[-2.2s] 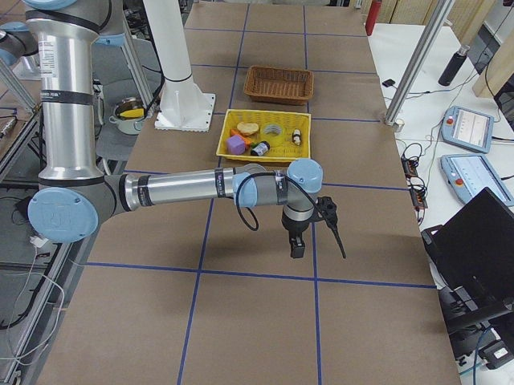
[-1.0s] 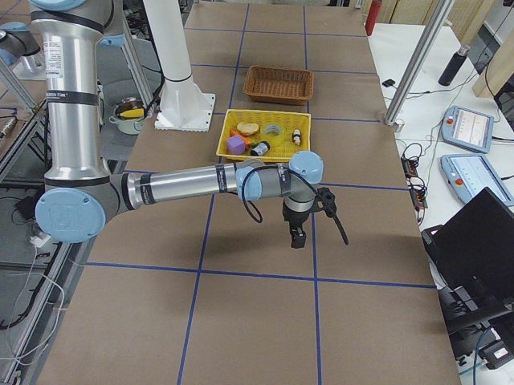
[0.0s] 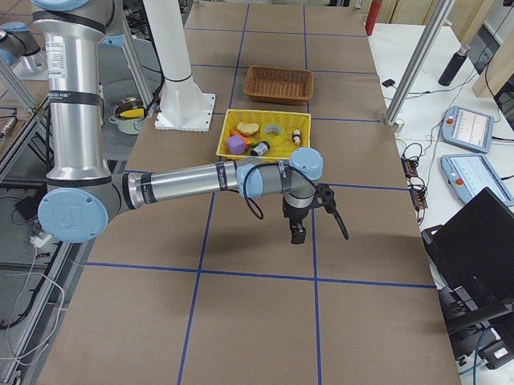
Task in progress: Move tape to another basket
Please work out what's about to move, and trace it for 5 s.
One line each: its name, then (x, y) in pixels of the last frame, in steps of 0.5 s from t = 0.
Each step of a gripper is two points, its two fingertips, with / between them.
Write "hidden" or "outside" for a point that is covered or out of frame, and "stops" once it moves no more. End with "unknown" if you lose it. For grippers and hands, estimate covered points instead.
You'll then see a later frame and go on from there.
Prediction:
yellow tape roll: (273, 134) (273, 134) (273, 134) (273, 134) (273, 134) (273, 134) (273, 134) (273, 134) (275, 130) (280, 122) (285, 113)
robot's right gripper: (287, 217)/(294, 241) (286, 215)/(294, 239) (289, 197)/(295, 220) (291, 156)/(292, 176) (280, 131)/(283, 148) (274, 122)/(277, 138) (276, 124)/(280, 139) (272, 128)/(277, 142) (269, 131)/(273, 144) (270, 136)/(272, 142) (280, 127)/(281, 131)

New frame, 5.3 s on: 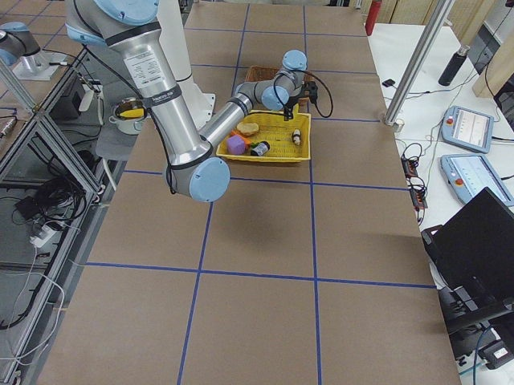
yellow tape roll: (288, 108) (284, 90) (279, 72) (276, 63) (274, 61) (268, 57) (266, 54) (263, 51) (260, 49) (259, 48) (257, 44)
robot's left gripper: outside/(281, 1) (288, 10)/(287, 9) (290, 15)/(288, 11) (297, 19)/(292, 18) (294, 26)/(293, 23) (287, 36)/(288, 30) (278, 40)/(283, 28) (263, 45)/(270, 30) (261, 41)/(268, 25) (259, 38)/(269, 19) (259, 39)/(269, 21)
robot's right gripper: (285, 117)/(285, 121) (281, 95)/(281, 99) (274, 78)/(274, 83) (272, 75)/(271, 80) (272, 74)/(271, 78) (266, 68)/(265, 72) (261, 59)/(259, 64) (258, 55)/(256, 59) (258, 58)/(256, 63) (256, 57)/(254, 61) (254, 53)/(253, 57)

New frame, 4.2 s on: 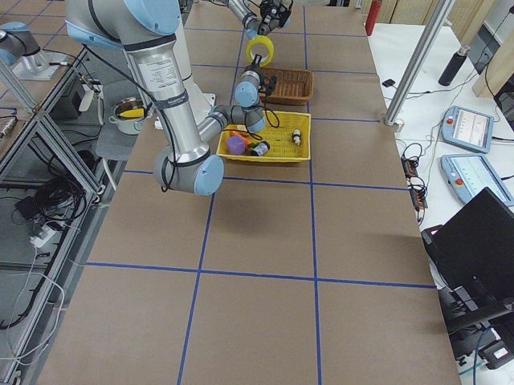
yellow tape roll: (259, 51) (258, 47) (257, 43) (256, 43) (256, 43) (260, 46) (264, 49) (268, 53) (268, 56) (269, 58) (271, 62)
robot's left gripper: (260, 38)/(269, 20) (259, 38)/(269, 20) (259, 39)/(269, 21) (259, 41)/(268, 24) (257, 42)/(263, 29) (258, 39)/(260, 35) (262, 43)/(264, 39) (271, 53)/(272, 50) (271, 61)/(272, 60) (269, 63)/(269, 63) (270, 69)/(270, 71)
robot's right gripper: (257, 59)/(256, 63) (255, 55)/(253, 60) (254, 52)/(252, 56) (253, 51)/(251, 55) (253, 51)/(251, 55) (255, 49)/(251, 58) (260, 51)/(252, 68) (271, 71)/(266, 90) (291, 92)/(288, 113) (297, 122)/(295, 144) (300, 155)/(301, 178)

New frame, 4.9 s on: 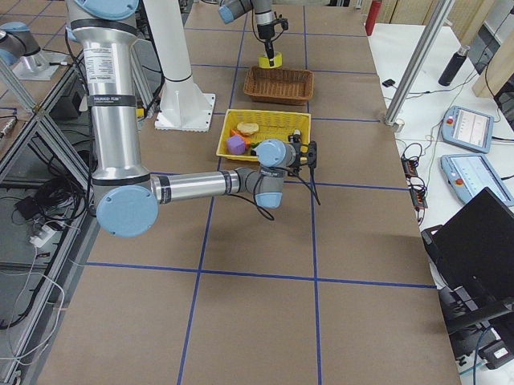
yellow tape roll: (270, 60) (273, 68) (276, 75) (277, 81) stops
robot's left gripper: (270, 67)/(270, 68) (272, 78)/(273, 79) (275, 84)/(275, 87) (277, 89)/(277, 91) (276, 87)/(277, 93) (281, 66)/(283, 74) (283, 35)/(282, 43) (293, 7)/(289, 14) outside/(288, 4) stops
robot's right gripper: (300, 147)/(300, 169) (301, 180)/(304, 203) (300, 204)/(308, 227) (304, 211)/(315, 234) (305, 206)/(317, 228) (306, 203)/(318, 226) (304, 195)/(316, 218) (302, 194)/(313, 216) (295, 200)/(305, 224) (282, 208)/(290, 232) (273, 214)/(280, 238)

